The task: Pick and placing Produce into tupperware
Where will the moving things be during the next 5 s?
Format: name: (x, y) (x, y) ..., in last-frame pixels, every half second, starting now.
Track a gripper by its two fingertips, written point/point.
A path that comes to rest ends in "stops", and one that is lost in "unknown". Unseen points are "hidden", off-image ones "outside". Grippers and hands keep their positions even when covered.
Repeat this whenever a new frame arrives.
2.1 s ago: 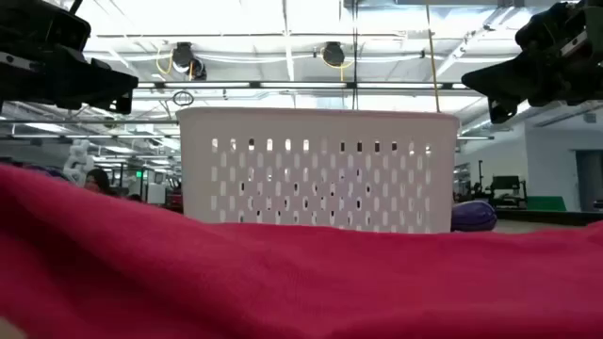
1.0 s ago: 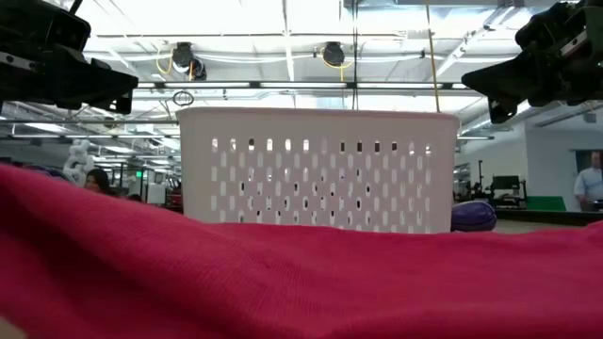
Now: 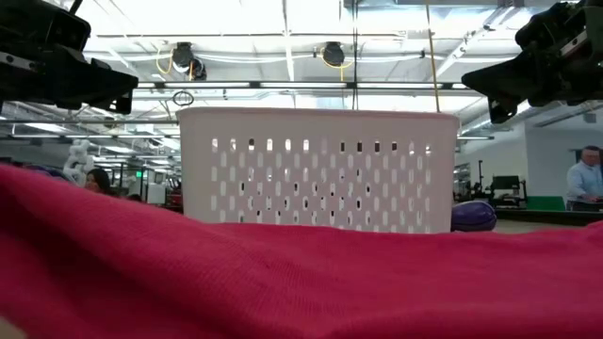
robot's left gripper: (135, 83)/(131, 81) (135, 83)/(131, 81) (135, 83)/(131, 81) (135, 83)/(131, 81) (135, 83)/(131, 81) (135, 83)/(131, 81) (140, 54)/(136, 52) (144, 57)/(141, 54) (148, 74)/(145, 72) (147, 80)/(145, 78) (148, 65)/(146, 63)
robot's right gripper: (463, 99)/(463, 99) (463, 99)/(463, 99) (463, 99)/(463, 99) (463, 99)/(463, 99) (462, 99)/(462, 99) (462, 99)/(462, 99) (462, 89)/(462, 89) (462, 75)/(462, 75) (463, 67)/(463, 67) stops

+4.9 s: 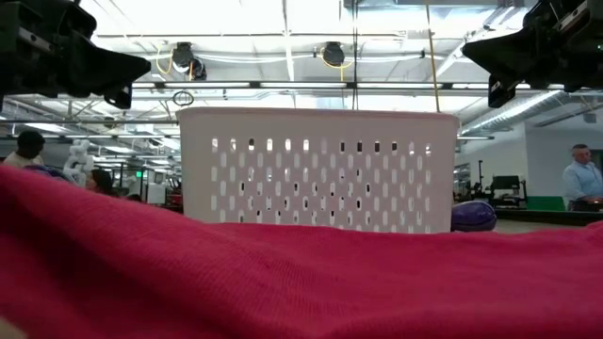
robot's left gripper: (148, 66)/(146, 64) (148, 65)/(145, 63) (148, 65)/(146, 64) (148, 52)/(146, 51) (148, 44)/(145, 43) (148, 46)/(145, 45) (148, 47)/(146, 47) (148, 48)/(145, 47) (148, 49)/(146, 48) (148, 56)/(146, 55) (148, 58)/(146, 57)
robot's right gripper: (463, 68)/(463, 68) (463, 66)/(463, 66) (454, 57)/(451, 62) (436, 50)/(434, 56) (418, 60)/(418, 61) (427, 89)/(427, 89) (437, 107)/(437, 107) (438, 114)/(438, 114) (436, 110)/(438, 118) (439, 127)/(446, 145) (441, 161)/(451, 178)

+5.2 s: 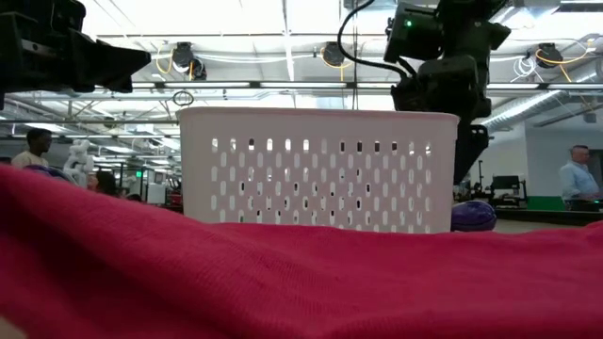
purple toy eggplant: (466, 217) (466, 217) (466, 217) (466, 217) (467, 217) (467, 194) (434, 135) (406, 93) (388, 93) (363, 103) (351, 126)
robot's right gripper: (435, 165)/(448, 184) (438, 192)/(450, 207) (449, 232)/(460, 236) (455, 238)/(460, 238) (453, 236)/(455, 236) (447, 205)/(450, 208) (421, 142)/(423, 147) (407, 96)/(409, 102) (389, 114)/(389, 123) (338, 76)/(337, 87) (331, 106)/(320, 111)

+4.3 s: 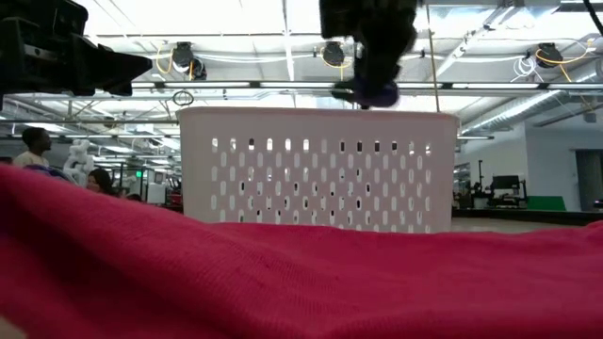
purple toy eggplant: (367, 93) (356, 117) (344, 140) (333, 164) (331, 180) (333, 193) (334, 200) (332, 205) (327, 210) stops
robot's right gripper: (363, 99)/(362, 109) (329, 88)/(324, 96) (336, 127)/(318, 128) (327, 166)/(306, 163) (318, 175)/(300, 173) (321, 194)/(304, 191) (328, 196)/(311, 194) (330, 213)/(314, 210) (329, 213)/(304, 208) (315, 131)/(299, 133) (304, 132)/(304, 132)

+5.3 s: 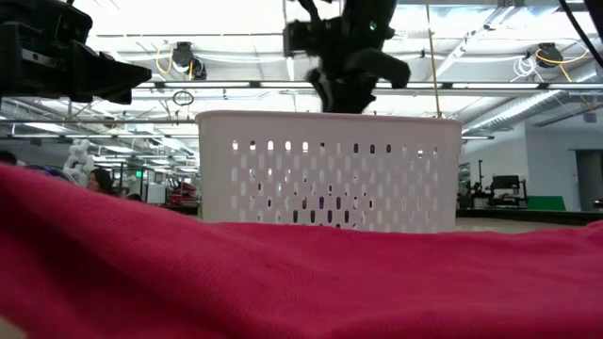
robot's right gripper: (324, 143)/(324, 143) (362, 154)/(362, 154) (377, 171)/(377, 171) (378, 171)/(378, 171) (382, 171)/(382, 171) (372, 156)/(372, 156) (335, 34)/(335, 34) (401, 51)/(401, 51) (421, 47)/(421, 47) (438, 56)/(438, 56) (446, 56)/(446, 56)

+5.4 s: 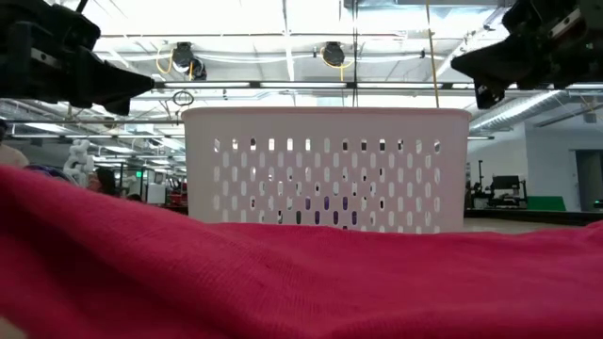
robot's left gripper: (153, 86)/(151, 84) (173, 125)/(171, 124) (212, 86)/(211, 85) (220, 105)/(219, 103) (218, 142)/(217, 142) (220, 147)/(211, 144) (225, 164)/(202, 161) (233, 196)/(209, 205) (241, 203)/(218, 214) (237, 205)/(219, 213) (234, 206)/(223, 210)

